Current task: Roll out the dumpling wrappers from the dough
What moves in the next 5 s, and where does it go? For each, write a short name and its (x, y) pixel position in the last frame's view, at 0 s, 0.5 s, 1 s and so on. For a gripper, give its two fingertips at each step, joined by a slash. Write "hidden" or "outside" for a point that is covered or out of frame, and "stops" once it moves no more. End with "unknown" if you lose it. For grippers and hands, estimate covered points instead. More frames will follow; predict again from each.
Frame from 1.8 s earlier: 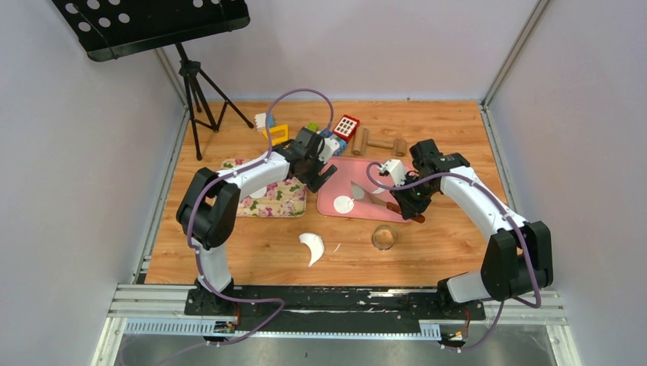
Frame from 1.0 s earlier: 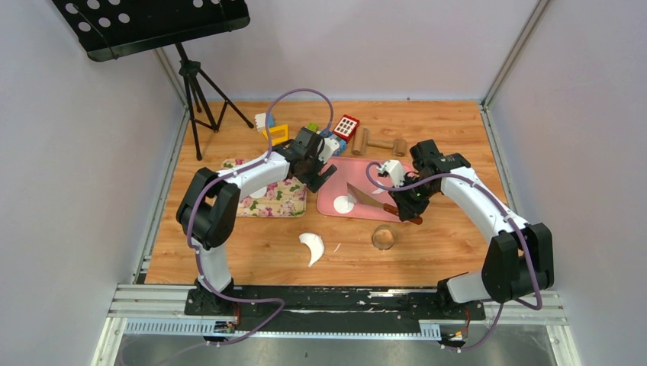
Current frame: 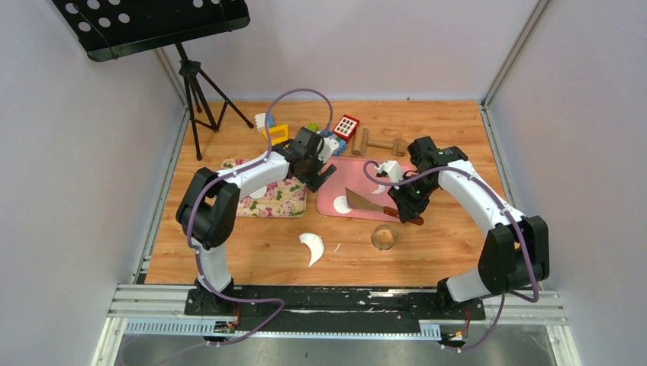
robot's left gripper: (300, 169)/(318, 185) (296, 163)/(315, 179) (300, 164)/(318, 180) (335, 155)/(351, 173) (339, 162)/(354, 180) (338, 162)/(353, 180) (338, 169)/(352, 186) (337, 171)/(351, 187) (337, 173)/(351, 190) stops
robot's right gripper: (403, 220)/(404, 218) (393, 217)/(394, 216) (391, 217)/(392, 218) (392, 219)/(392, 220) (399, 205)/(399, 206) (395, 214)/(395, 214) (393, 218)/(393, 219) (392, 217)/(392, 218) (393, 211)/(393, 212) (398, 209)/(399, 210) (408, 198)/(413, 194)

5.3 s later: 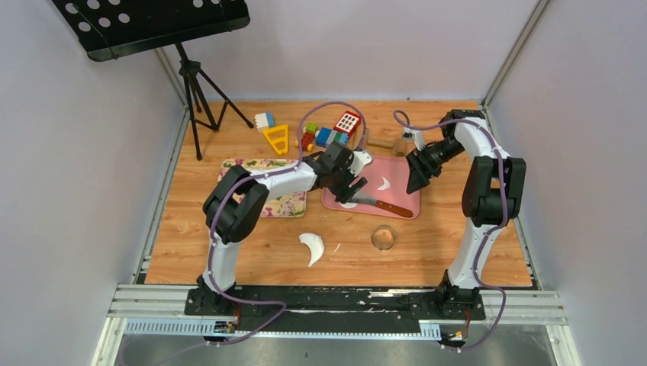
metal spatula with wooden handle: (374, 202) (374, 202) (374, 202) (374, 202) (374, 202) (374, 202) (374, 202) (374, 202) (375, 198) (378, 187) (382, 174)
robot's left gripper: (338, 182)/(352, 198) (340, 183)/(353, 199) (348, 180)/(348, 180) (352, 192)/(352, 192) (349, 191)/(349, 191) (351, 195)/(351, 195) (347, 192)/(349, 193) (316, 156)/(327, 164) (301, 161)/(312, 168) (305, 160)/(316, 167) (329, 143)/(341, 152)
robot's right gripper: (408, 192)/(415, 185) (403, 199)/(409, 192) (400, 203)/(405, 197) (400, 203)/(405, 197) (400, 203)/(405, 196) (400, 203)/(405, 196) (395, 213)/(400, 198) (391, 208)/(395, 190) (385, 202)/(387, 195) (388, 192)/(389, 187) (394, 186)/(396, 181)

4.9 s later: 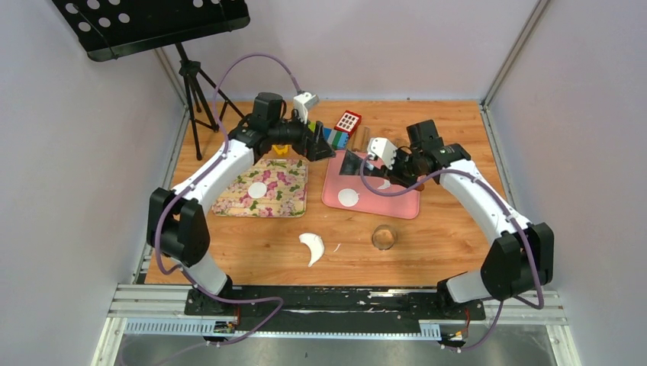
metal spatula with wooden handle: (382, 173) (380, 176) (380, 176) (381, 161) (382, 146) (378, 152) (377, 155) (376, 159) (379, 163) (401, 178) (403, 188)
robot's left gripper: (320, 142)/(335, 154) (334, 148)/(345, 154) (353, 170)/(355, 171) (354, 166)/(354, 166) (349, 145)/(349, 145) (348, 153)/(348, 153) (353, 158)/(353, 158) (354, 160)/(354, 160) (348, 162)/(353, 164) (318, 147)/(332, 159) (297, 156)/(312, 168)
robot's right gripper: (392, 180)/(394, 175) (392, 185)/(394, 180) (390, 185)/(392, 180) (388, 188)/(400, 163) (412, 173)/(414, 162) (412, 172)/(412, 163) (405, 171)/(403, 163) (404, 166)/(404, 165) (406, 167)/(405, 167) (418, 179)/(419, 180) (420, 186)/(421, 188)

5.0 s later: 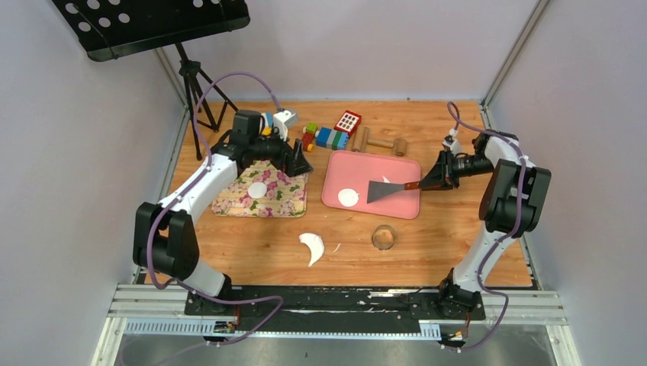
metal spatula with wooden handle: (403, 188) (397, 190) (392, 192) (396, 190) (391, 190) (388, 190) (381, 192) (374, 194) (369, 193) (367, 189) (361, 187)
round white dough wrapper: (348, 197) (346, 197) (344, 197) (344, 197) (343, 198) (339, 202) (337, 202) (336, 202) (334, 199) (330, 195) (324, 194)
small crescent dough scrap: (385, 184) (383, 184) (381, 184) (381, 184) (381, 186) (380, 201) stops
pink mat: (372, 185) (369, 185) (367, 185) (367, 185) (367, 187) (369, 198) stops
metal ring cutter: (383, 238) (383, 238) (383, 238) (383, 238) (382, 240) (374, 260) (367, 274) (360, 288) (356, 295) stops
robot's left gripper: (298, 156)/(313, 169) (296, 157)/(311, 170) (295, 156)/(310, 169) (312, 175)/(328, 185) (315, 181)/(326, 187) (325, 182)/(325, 182) (325, 182)/(325, 182) (325, 182)/(325, 182) (326, 182)/(326, 182) (314, 174)/(335, 182) (300, 136)/(321, 141)
robot's right gripper: (420, 186)/(421, 188) (413, 189)/(414, 191) (408, 191)/(409, 192) (412, 187)/(413, 189) (407, 186)/(408, 188) (405, 187)/(406, 189) (399, 191)/(400, 192) (393, 194)/(393, 196) (385, 191)/(386, 193) (391, 186)/(391, 188) (382, 187)/(382, 188)

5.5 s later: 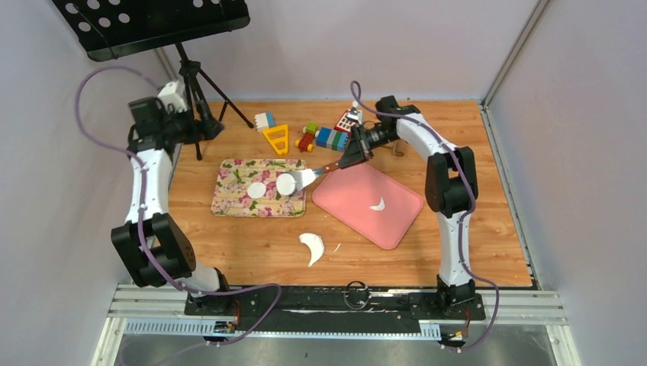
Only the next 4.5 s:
metal spatula with wooden handle: (318, 172) (283, 176) (281, 160) (284, 159) (287, 158) (287, 163) (284, 175) (281, 180) (276, 182) (275, 187)
round white dough wrapper: (286, 184) (252, 190) (250, 171) (254, 169) (258, 169) (261, 169) hidden hidden hidden hidden
robot's left gripper: (203, 129)/(226, 126) (197, 169)/(217, 163) stops
robot's right gripper: (340, 166)/(340, 167) (301, 169)/(303, 169) (297, 156)/(298, 157) (306, 143)/(308, 141) (297, 167)/(299, 164) (292, 170)/(293, 166) (286, 181)/(286, 178) (285, 183)/(285, 180) (282, 182)/(281, 178) (286, 187)/(285, 183)

